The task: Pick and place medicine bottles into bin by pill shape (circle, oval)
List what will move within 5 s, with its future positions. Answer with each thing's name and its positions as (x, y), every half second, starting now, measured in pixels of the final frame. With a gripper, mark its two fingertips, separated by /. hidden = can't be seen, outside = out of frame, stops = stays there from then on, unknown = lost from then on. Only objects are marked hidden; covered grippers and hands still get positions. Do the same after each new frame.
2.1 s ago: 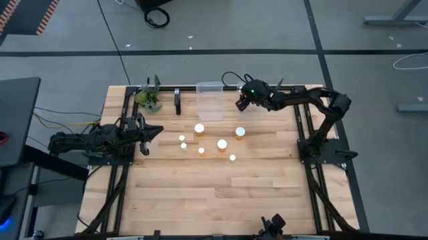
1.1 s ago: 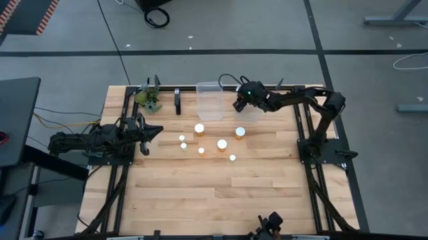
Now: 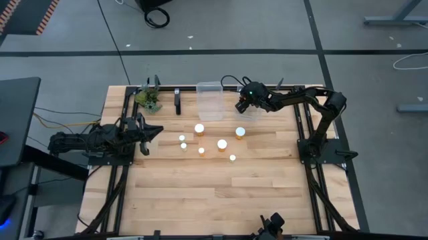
robot's right gripper: (240, 98)/(246, 93) (239, 99)/(246, 93) (238, 96)/(245, 90) (240, 97)/(247, 91) (240, 97)/(247, 89) (231, 111)/(237, 102) (231, 133)/(235, 123) (236, 141)/(242, 131) (243, 141)/(250, 133) (240, 140)/(247, 132) (235, 138)/(241, 130)

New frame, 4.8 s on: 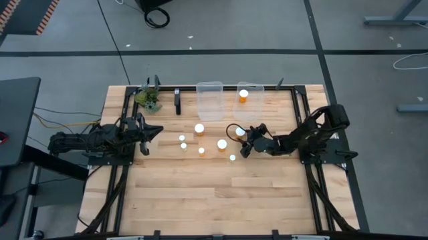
large orange pill bottle with white cap: (240, 133) (240, 133) (240, 133) (242, 131) (243, 132) (243, 134) (244, 134) (244, 133) (244, 132) (240, 124) (238, 110)
robot's right gripper: (237, 138)/(244, 130) (235, 137)/(241, 130) (236, 137)/(241, 131) (238, 134)/(243, 128) (239, 136)/(245, 130) (239, 138)/(245, 132) (239, 137)/(245, 129) (241, 137)/(247, 129) (241, 135)/(246, 129) (237, 128)/(242, 121) (235, 110)/(241, 104)

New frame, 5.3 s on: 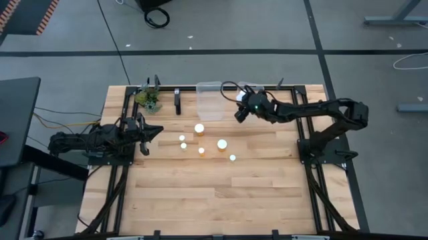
large orange pill bottle with white cap: (241, 100) (242, 97) (241, 96) (240, 94) (239, 89) (239, 87) (238, 88) (238, 90) (241, 91) (243, 92) hidden
robot's right gripper: (237, 103)/(243, 98) (237, 105)/(243, 100) (238, 102)/(244, 97) (236, 97)/(242, 92) (234, 93)/(240, 88) (235, 89)/(241, 84) (232, 91)/(237, 85) (235, 92)/(241, 88) (237, 94)/(243, 89) (239, 94)/(245, 89) (244, 96)/(250, 92)

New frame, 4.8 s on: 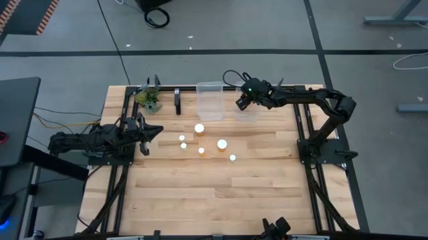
robot's right gripper: (243, 95)/(249, 91) (242, 98)/(249, 93) (239, 101)/(245, 96) (239, 101)/(246, 97) (239, 100)/(245, 96) (240, 100)/(246, 96) (239, 102)/(246, 98) (239, 103)/(245, 98) (240, 100)/(248, 95) (243, 103)/(251, 97) (243, 108)/(249, 103)

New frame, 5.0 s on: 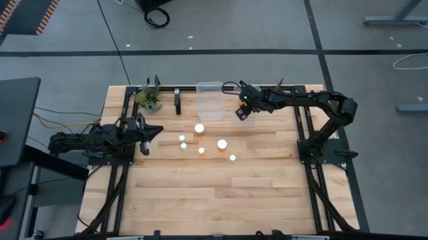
robot's right gripper: (243, 108)/(249, 103) (243, 108)/(245, 106) (243, 104)/(244, 103) (244, 100)/(246, 99) (239, 101)/(241, 100) (221, 116)/(223, 114) (218, 140)/(220, 131) (222, 148)/(225, 136) (225, 150)/(228, 138) (225, 152)/(227, 139) (223, 151)/(225, 140)

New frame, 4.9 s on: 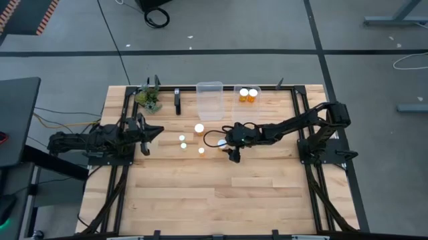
large orange pill bottle with white cap: (222, 145) (222, 145) (222, 145) (222, 145) (222, 144) (222, 143) (223, 141) (225, 135) (229, 127) (232, 119) (236, 112)
small yellow pill bottle with white cap: (232, 159) hidden hidden hidden (265, 183) stops
robot's right gripper: (223, 151)/(225, 139) (221, 152)/(223, 141) (221, 150)/(223, 140) (221, 150)/(223, 140) (221, 149)/(223, 141) (221, 148)/(223, 140) (221, 146)/(223, 138) (223, 140)/(225, 131) (226, 133)/(229, 125) (229, 123)/(232, 116) (233, 116)/(237, 109)

